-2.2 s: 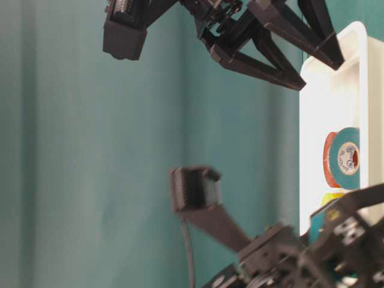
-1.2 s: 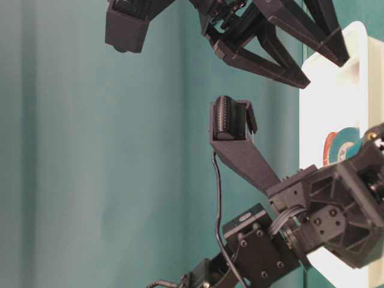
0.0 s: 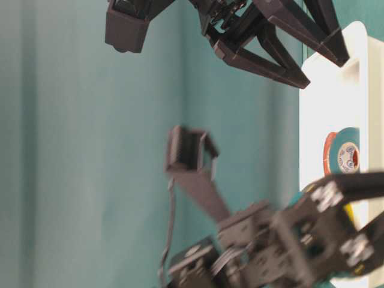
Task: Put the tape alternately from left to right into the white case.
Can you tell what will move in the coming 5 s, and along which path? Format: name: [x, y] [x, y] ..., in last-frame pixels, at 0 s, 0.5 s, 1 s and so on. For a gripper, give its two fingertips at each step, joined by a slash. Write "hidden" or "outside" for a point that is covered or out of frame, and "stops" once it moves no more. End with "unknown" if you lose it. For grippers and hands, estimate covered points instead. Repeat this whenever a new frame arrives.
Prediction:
blue tape roll: hidden hidden [338, 224] [342, 226] [346, 228] [349, 230] stops
robot's left gripper: outside [356, 226]/[361, 222] [321, 228]/[325, 223] [310, 238]/[312, 232] [311, 237]/[314, 231] [307, 243]/[318, 223] [301, 237]/[312, 220] [316, 227]/[339, 227] [348, 237]/outside [351, 238]/outside [348, 236]/outside
robot's right gripper: [339, 63]/[303, 84] [339, 63]/[303, 84] [339, 63]/[303, 84] [339, 63]/[303, 84] [339, 63]/[302, 84] [339, 63]/[303, 84] [339, 63]/[303, 84] [341, 61]/[304, 83] [341, 62]/[304, 84] [356, 49]/[313, 82] outside/[372, 33]

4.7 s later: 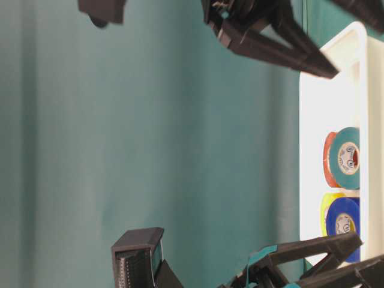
black tape roll: hidden hidden hidden hidden hidden hidden hidden hidden hidden [340, 107] [303, 109]
robot's right gripper: [377, 25]/[328, 74] outside outside outside outside outside outside outside outside [313, 119]/[309, 119] [283, 113]/[280, 111]

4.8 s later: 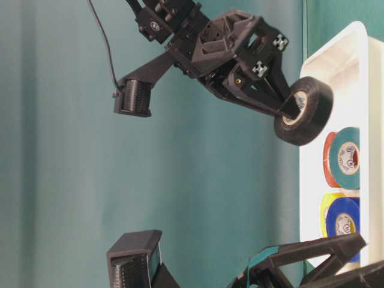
blue tape roll: [349, 230] [349, 230] [349, 230] [351, 230] [354, 230] stops
black tape roll: [304, 111] [302, 106] [301, 102] [309, 99] [323, 99] [338, 99] stops
teal tape roll: [351, 158] [351, 158] [351, 158] [353, 158] [356, 158] stops
robot's left gripper: [353, 237]/outside [353, 237]/outside [353, 237]/outside [352, 237]/outside [353, 237]/outside [353, 237]/outside [361, 246]/outside [364, 248]/outside [364, 248]/outside [378, 264]/outside outside
robot's right gripper: [289, 117]/[286, 116] [285, 106]/[283, 105] [288, 103]/[286, 101] [302, 101]/[300, 99] [307, 100]/[302, 97] [315, 107]/[295, 92] [306, 103]/[285, 94] [310, 64]/[283, 76] [327, 19]/[293, 53] [329, 15]/[295, 51] [325, 17]/[292, 53]

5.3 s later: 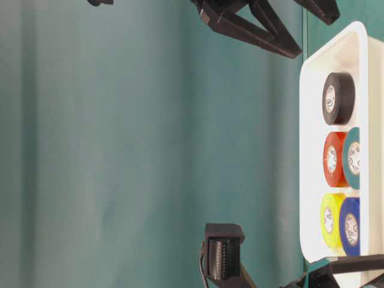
white tape roll: hidden hidden hidden [349, 232] [338, 223] [329, 199] [321, 156] [318, 120] [318, 109] [349, 99] [358, 97]
robot's left gripper: outside outside outside [383, 247]/outside [334, 222]/[342, 226] [323, 200]/[330, 202] [317, 150]/[323, 146] [312, 110]/[318, 105] [313, 103]/[319, 96] [303, 106]/[324, 84] [301, 118]/[324, 100]

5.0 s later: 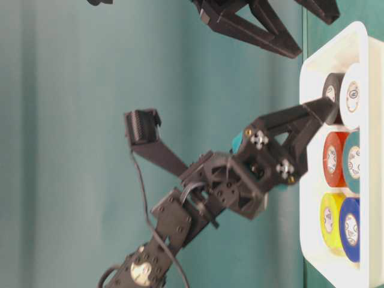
robot's left gripper: [301, 119]/[323, 100] [309, 143]/[337, 135] [318, 176]/[350, 182] [327, 189]/[361, 199] [300, 211]/[328, 227] [281, 244]/[303, 270] [269, 271]/outside outside outside outside outside
robot's right gripper: [325, 16]/[292, 54] [326, 16]/[293, 54] [332, 10]/[298, 49] [338, 2]/[304, 44] outside/[276, 27] outside outside outside outside outside outside

